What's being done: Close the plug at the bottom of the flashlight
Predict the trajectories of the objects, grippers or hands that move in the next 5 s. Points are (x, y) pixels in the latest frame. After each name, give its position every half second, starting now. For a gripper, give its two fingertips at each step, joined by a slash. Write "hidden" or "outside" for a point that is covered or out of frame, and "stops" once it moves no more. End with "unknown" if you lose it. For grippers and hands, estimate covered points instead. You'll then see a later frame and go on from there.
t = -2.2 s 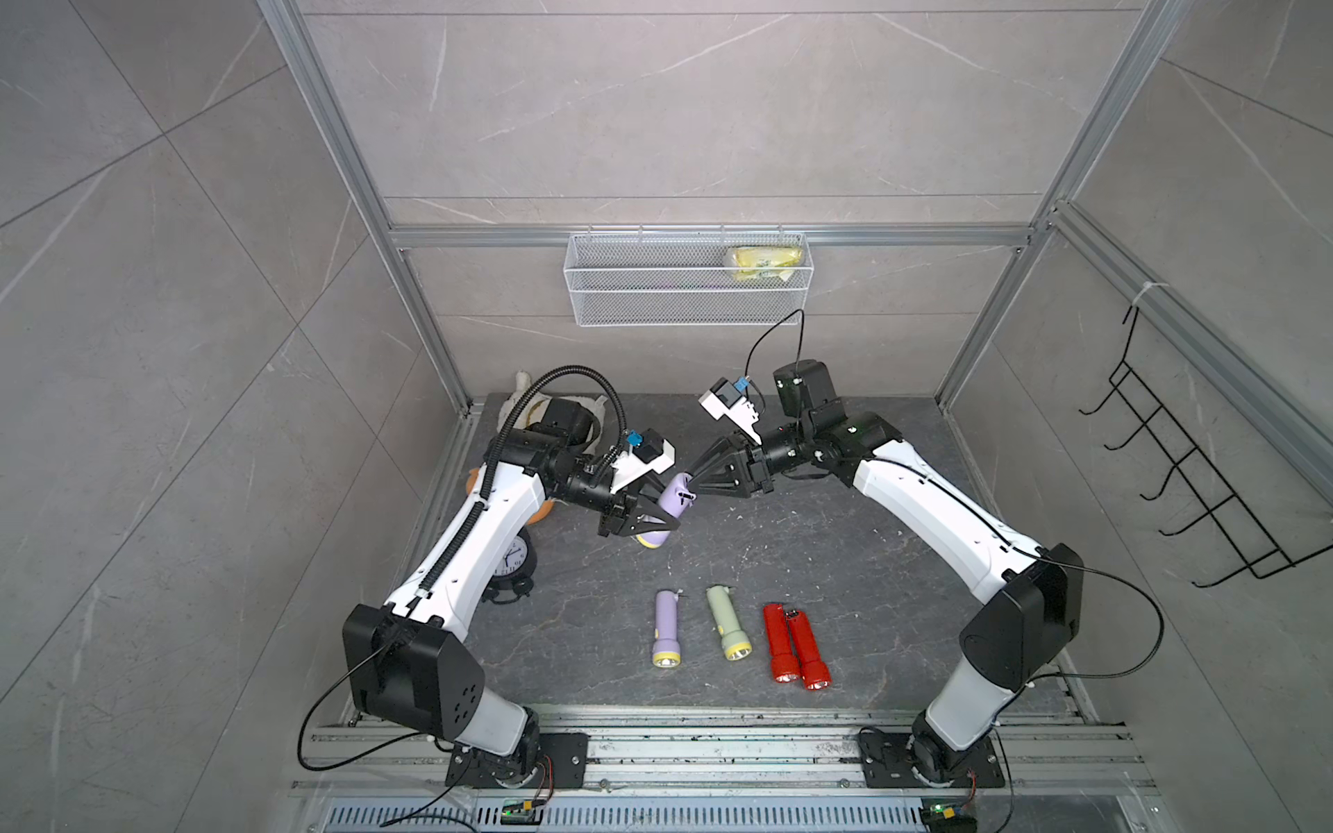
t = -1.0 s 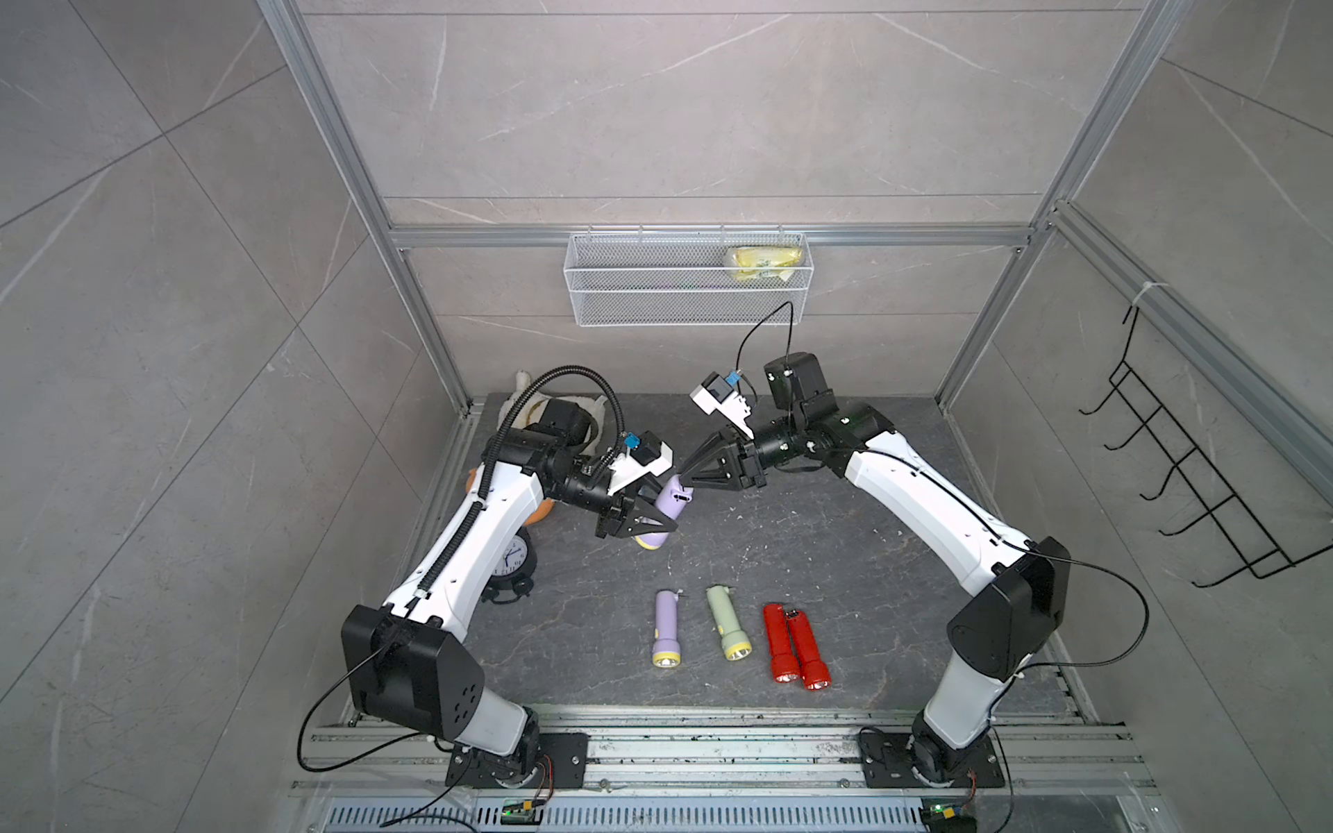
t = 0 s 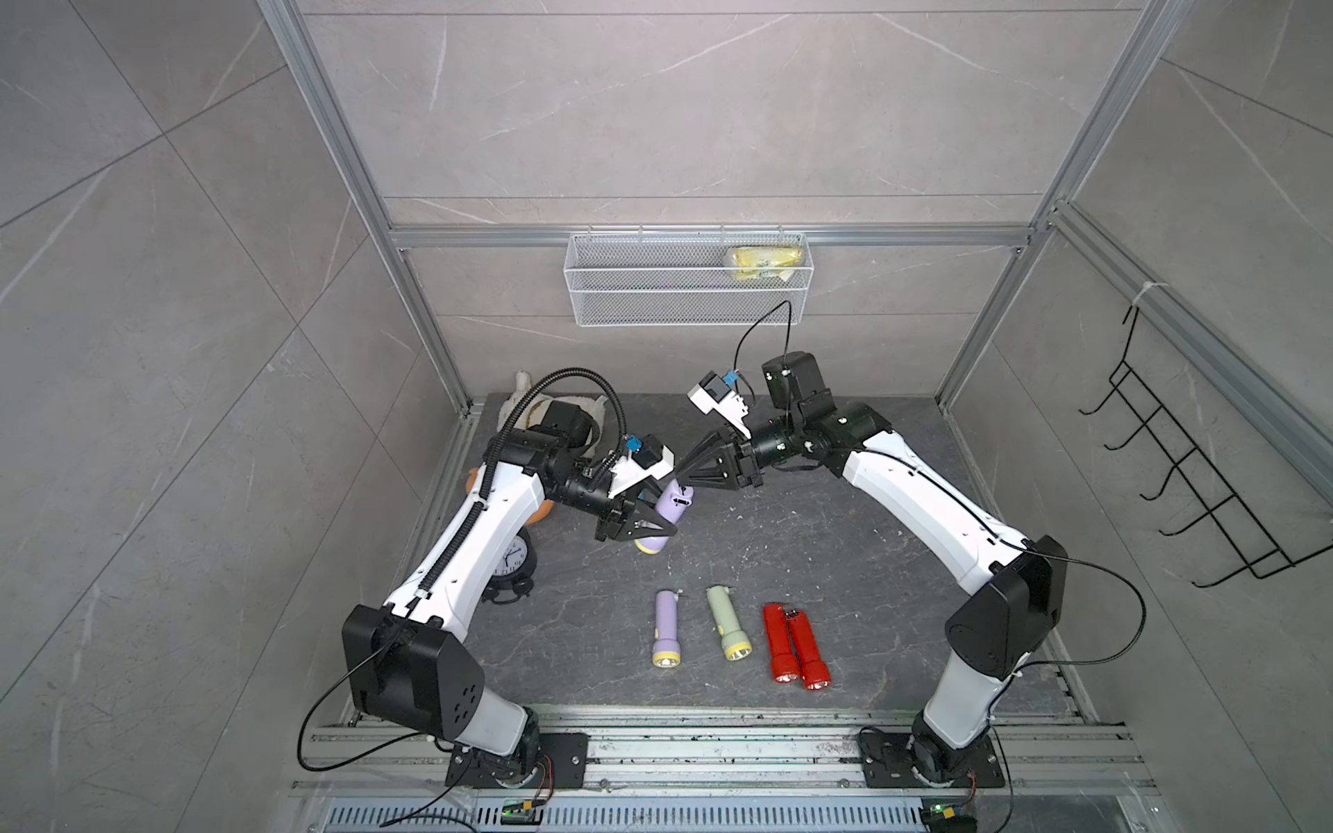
purple flashlight: (664, 516) (666, 515) (666, 518) (666, 517) (666, 519) (666, 519) (666, 512) (665, 510) (666, 512) (666, 499) (665, 481)
robot's right gripper: (678, 482)/(675, 474) (677, 487)/(673, 479) (680, 491)/(675, 482) (685, 494)/(679, 484) (686, 489)/(682, 484) (687, 486)/(685, 481) (689, 489)/(683, 482) (685, 486)/(680, 480) (680, 483)/(676, 478) (676, 476)/(674, 473) (708, 396)/(705, 397)

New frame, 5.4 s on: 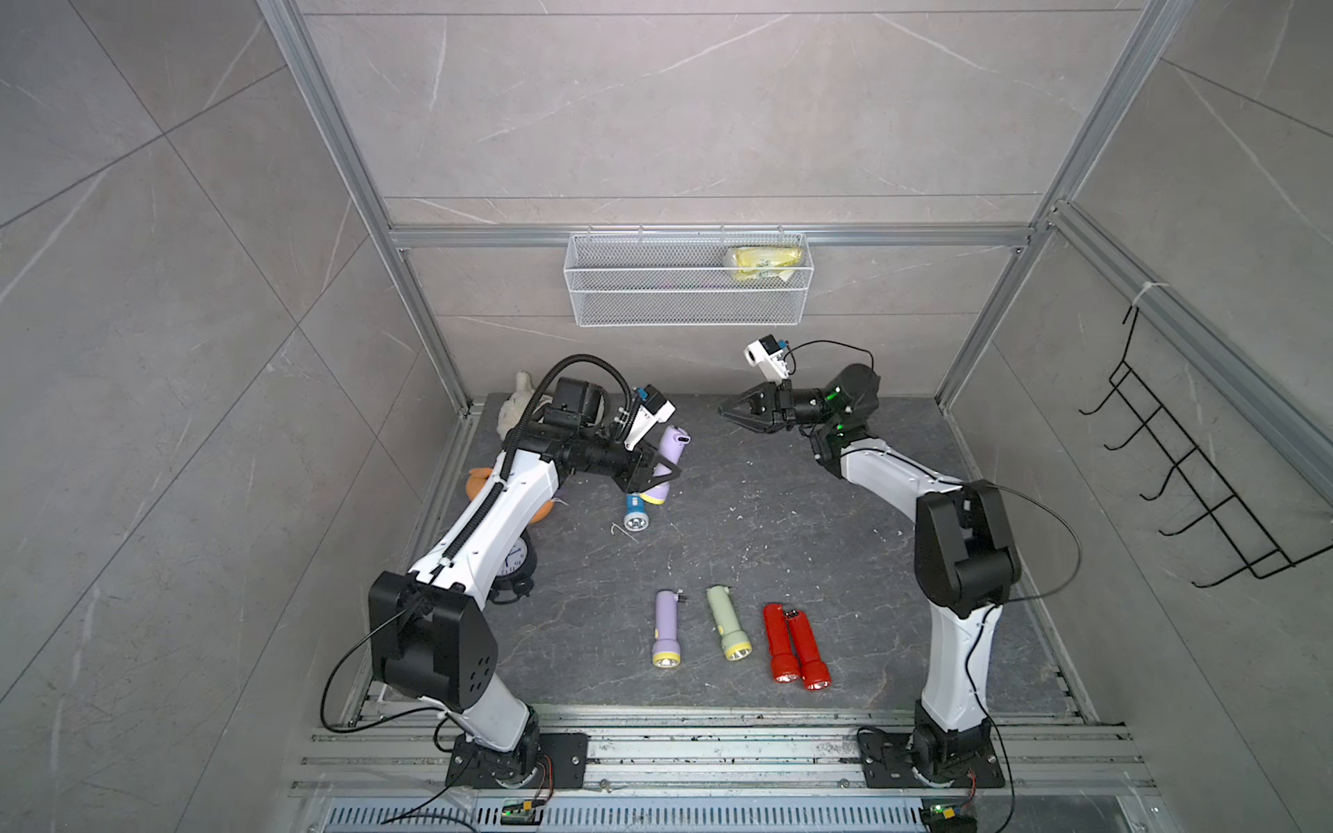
purple flashlight: (664, 464) (664, 452) (673, 500) stops
robot's left gripper: (666, 461)/(676, 473) (663, 453)/(679, 453) (668, 502)/(684, 498) (657, 511)/(691, 502) (653, 490)/(698, 482) (658, 427)/(710, 443) (663, 448)/(701, 464) (636, 600)/(673, 607) (628, 636)/(669, 642) (647, 629)/(683, 635) (640, 630)/(672, 638)
robot's right gripper: (721, 408)/(718, 411) (739, 418)/(748, 417) (761, 446)/(771, 445) (760, 447)/(771, 446) (758, 450)/(769, 450) (774, 445)/(786, 443) (773, 462)/(785, 460) (766, 466)/(778, 464) stops

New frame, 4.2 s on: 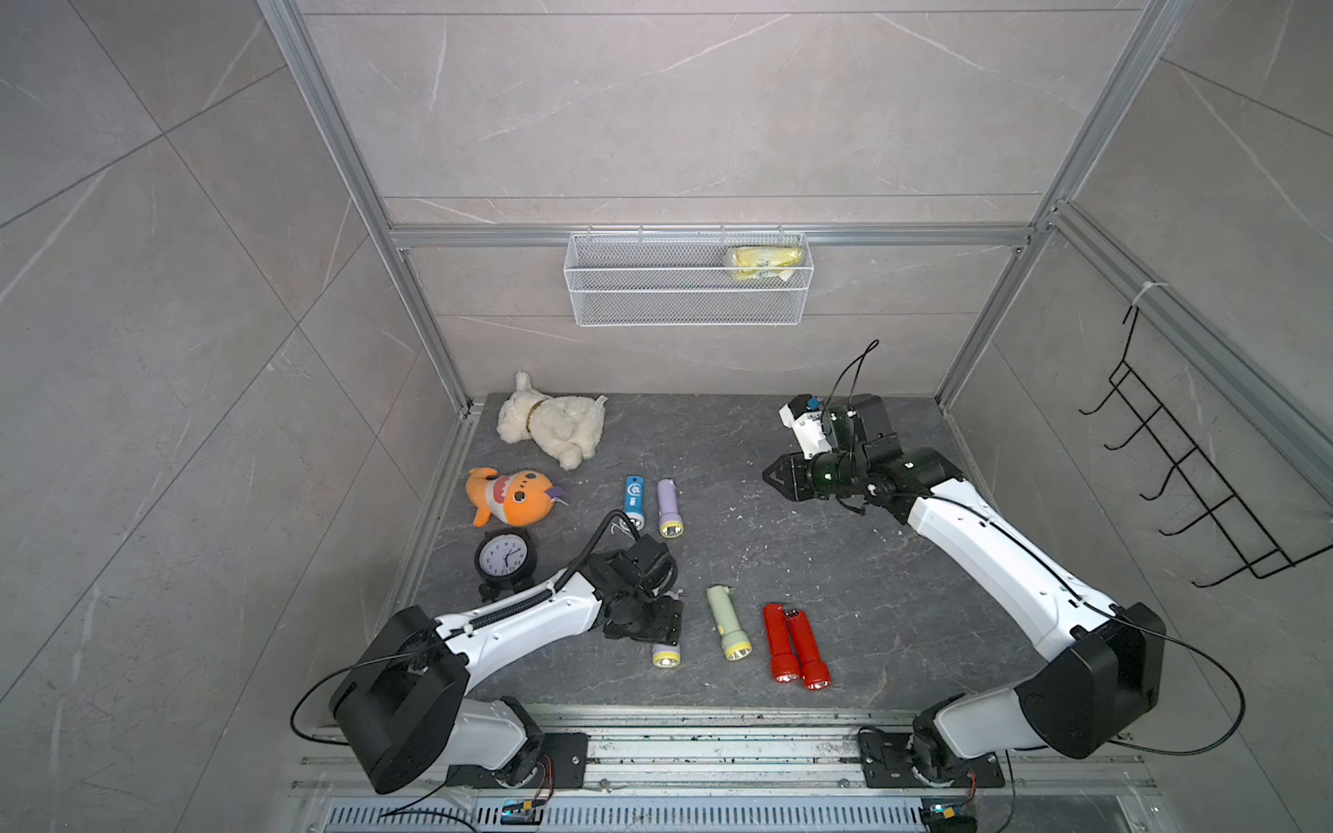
purple flashlight: (666, 629) (666, 629) (654, 629) (654, 623) (677, 537) (685, 529) (693, 522) (694, 523) (691, 531) stops
robot's left gripper: (638, 629)/(677, 634) (650, 630)/(681, 637) (643, 626)/(668, 632) (651, 614)/(668, 620) (675, 525)/(689, 541) (698, 487)/(705, 504) (711, 503)/(711, 519) (706, 518)/(703, 537) (705, 525)/(700, 544) stops
robot's right gripper: (764, 476)/(775, 473) (764, 476)/(775, 474) (764, 476)/(775, 474) (763, 478)/(774, 475) (764, 477)/(775, 475) (760, 472)/(770, 469) (743, 460)/(750, 455) (733, 472)/(740, 451) (712, 493)/(712, 472) (705, 511)/(704, 491) (706, 508)/(704, 490)

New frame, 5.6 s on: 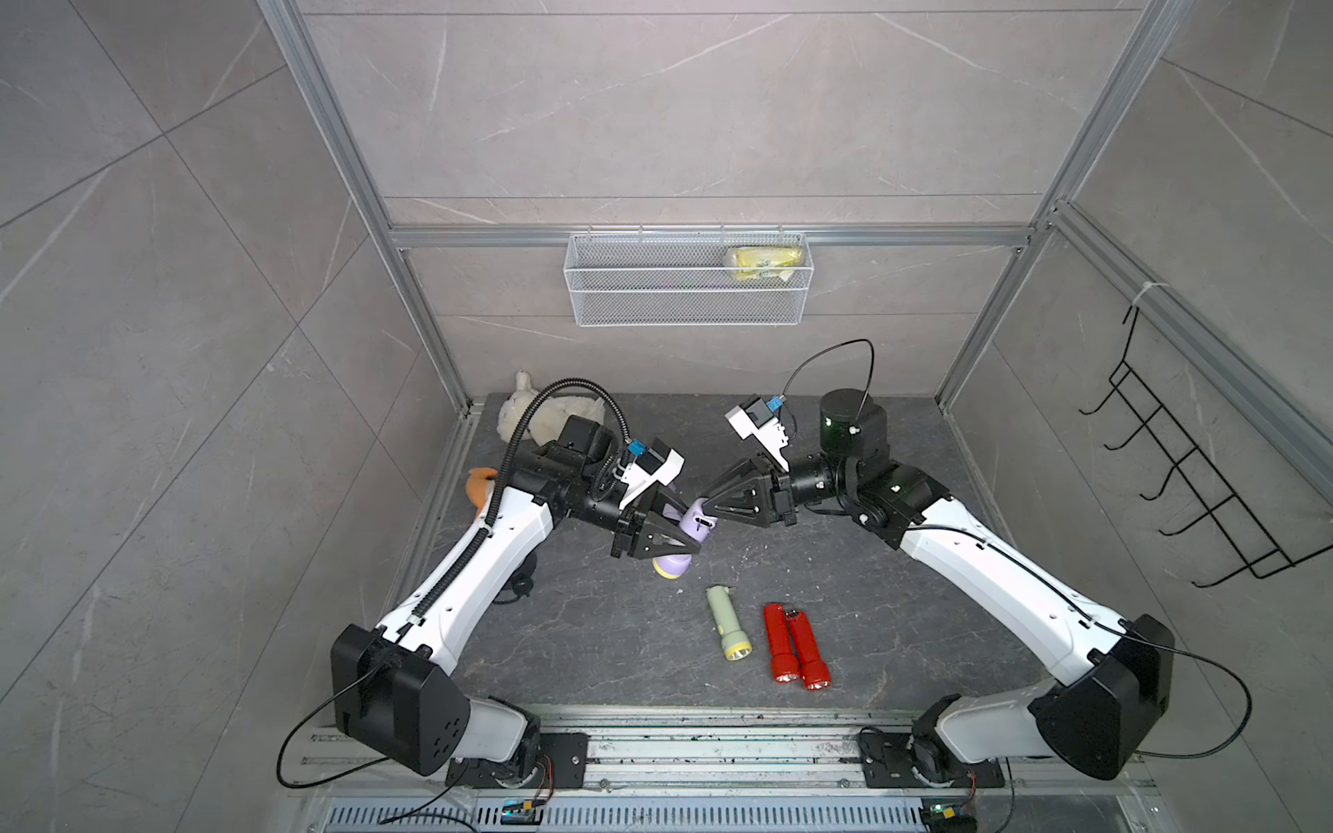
purple flashlight: (685, 537) (683, 542) (682, 543) (681, 544) (681, 543) (681, 542) (680, 546) (679, 548) (683, 527) (689, 493) (704, 484)
robot's left gripper: (702, 533)/(696, 553) (700, 536)/(694, 557) (698, 537)/(691, 559) (697, 538)/(688, 561) (697, 538)/(688, 561) (698, 537)/(690, 559) (696, 541)/(688, 563) (695, 544)/(687, 566) (697, 538)/(689, 561) (707, 463)/(718, 466) (705, 485)/(720, 480)
robot's right gripper: (703, 509)/(699, 499) (701, 497)/(701, 497) (704, 499)/(701, 490) (706, 501)/(701, 487) (703, 514)/(695, 498) (694, 516)/(687, 502) (690, 507)/(688, 503) (691, 507)/(688, 498) (715, 464)/(718, 460) (757, 473)/(768, 469) (792, 462)/(807, 459)

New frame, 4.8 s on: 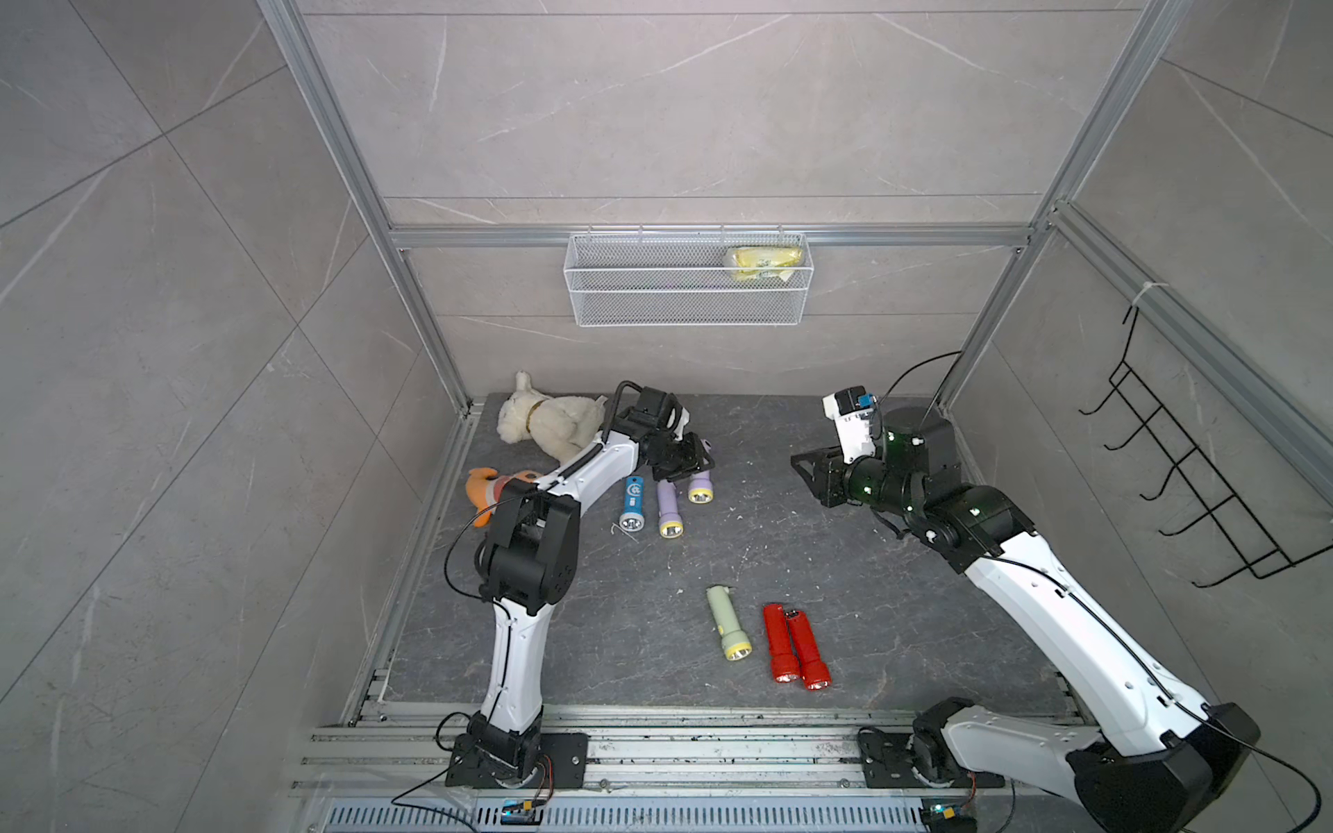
purple flashlight: (694, 471) (715, 503) (707, 513) (706, 514) (706, 514) (705, 514) (708, 514) stops
pale green flashlight: (729, 623) (729, 623) (729, 623) (729, 623) (729, 623) (729, 623) (728, 623) (727, 623) (706, 622) (702, 619) (699, 612)
robot's left gripper: (700, 468)/(714, 463) (712, 503)/(727, 499) (692, 512)/(733, 501) (700, 513)/(743, 503) (702, 482)/(756, 490) (661, 521)/(709, 522) (675, 615)/(716, 613) (702, 632)/(745, 632) (693, 640)/(720, 640) (677, 620)/(715, 633) (666, 627)/(698, 643)
robot's right gripper: (792, 460)/(806, 456) (792, 462)/(807, 459) (793, 465)/(807, 461) (792, 466)/(806, 462) (791, 476)/(806, 472) (788, 477)/(802, 475) (783, 486)/(796, 484) stops

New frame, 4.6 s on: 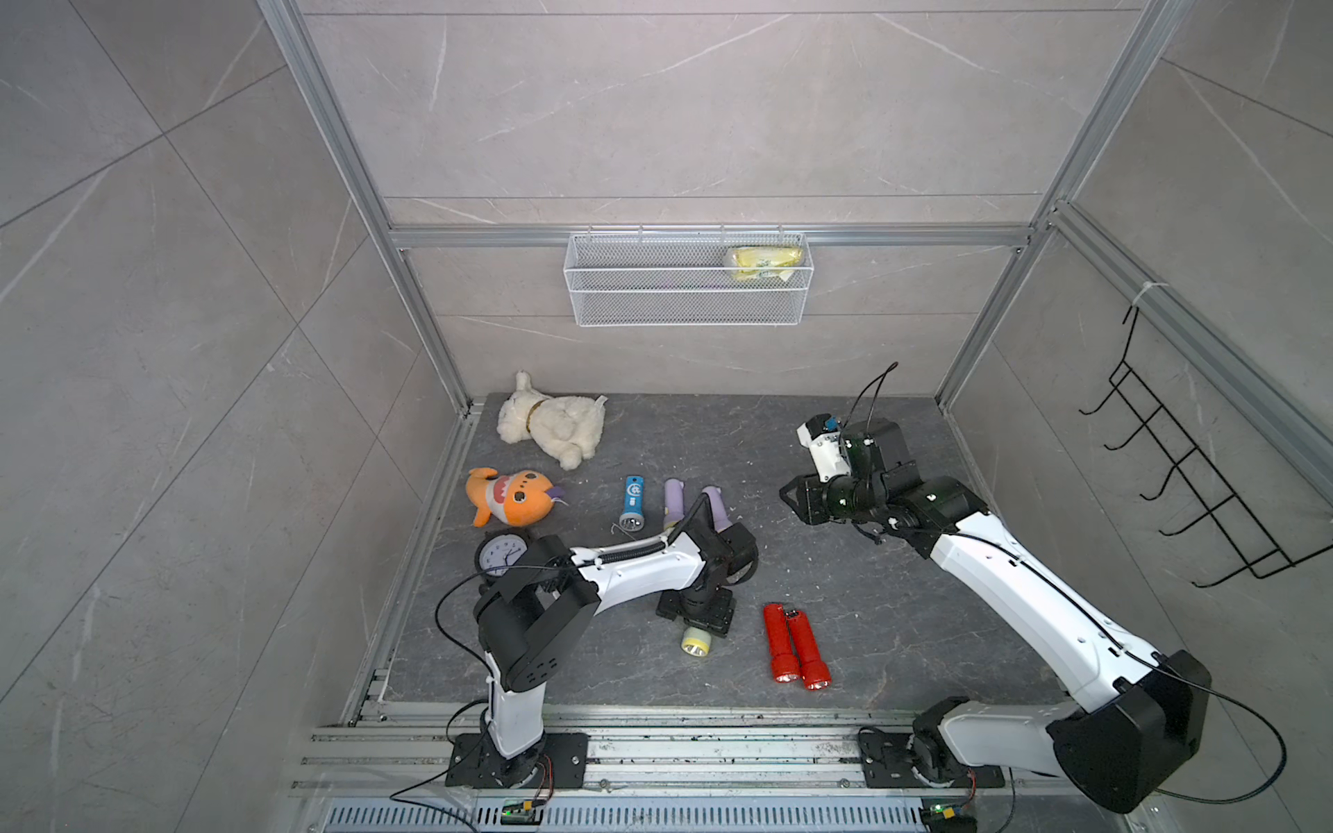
pale green flashlight: (702, 619) (698, 611) (694, 603) (698, 609) (701, 619) (692, 612) (678, 602) (665, 590) stops
robot's left gripper: (676, 617)/(714, 631) (669, 628)/(697, 642) (679, 618)/(697, 631) (692, 564)/(693, 565) (674, 534)/(684, 551) (692, 584)/(703, 605) (707, 613)/(718, 635) (700, 594)/(714, 619) (641, 558)/(658, 581) (645, 574)/(662, 597) (650, 581)/(664, 600)

